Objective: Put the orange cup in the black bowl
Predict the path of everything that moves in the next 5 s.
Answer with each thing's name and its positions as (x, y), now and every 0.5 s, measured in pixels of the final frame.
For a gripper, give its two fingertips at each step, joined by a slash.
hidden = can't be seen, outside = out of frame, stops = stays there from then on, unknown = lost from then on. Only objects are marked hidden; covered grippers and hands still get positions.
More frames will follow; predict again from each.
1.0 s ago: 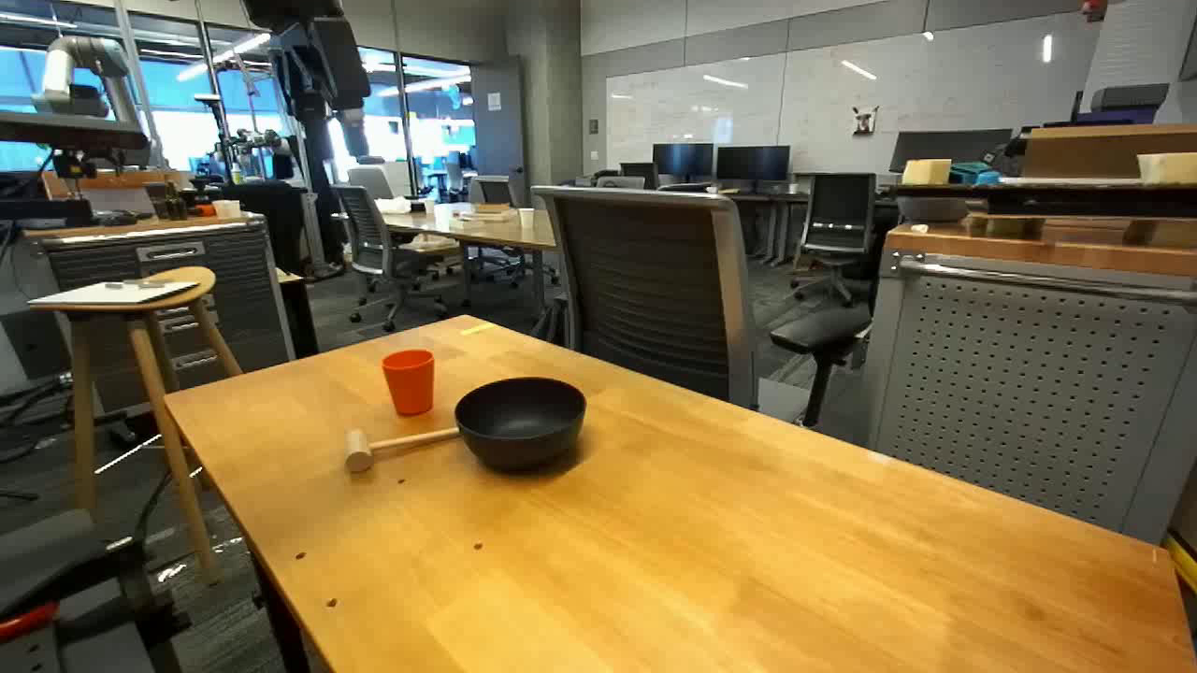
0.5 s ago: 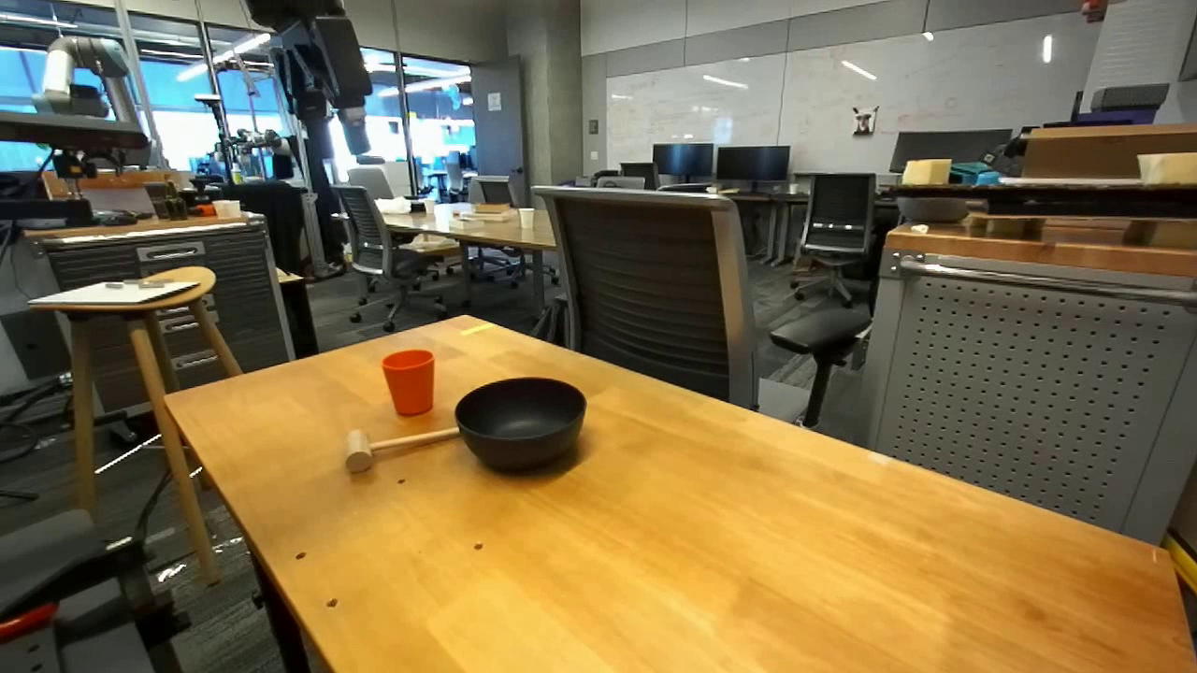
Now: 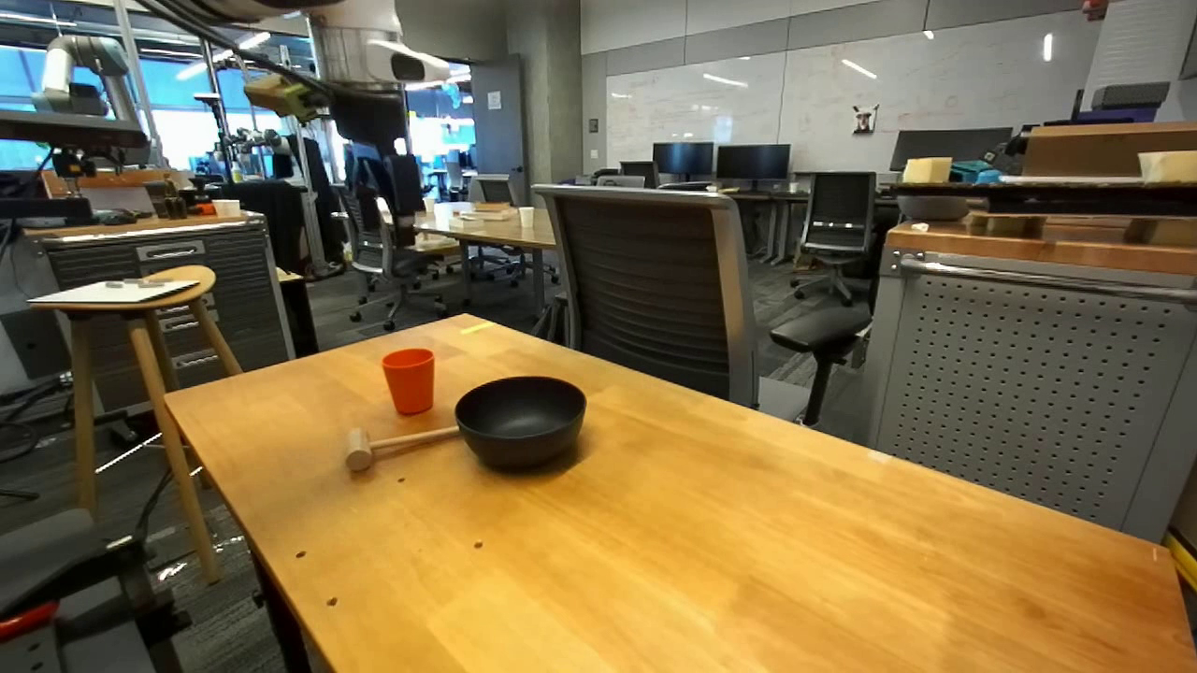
orange cup: (410, 381) (410, 381) (410, 381) (409, 381) (406, 381) (403, 372) (471, 299) (509, 328) (520, 395) (522, 406) (522, 408)
gripper: (406, 245)/(374, 231) (431, 317)/(400, 299) (430, 365)/(401, 346) (440, 388)/(416, 372) (410, 387)/(402, 380) (409, 384)/(407, 382) (480, 295)/(479, 293) (510, 335)/(509, 334) (513, 411)/(513, 407) (509, 359)/(506, 335) (456, 258)/(439, 235)

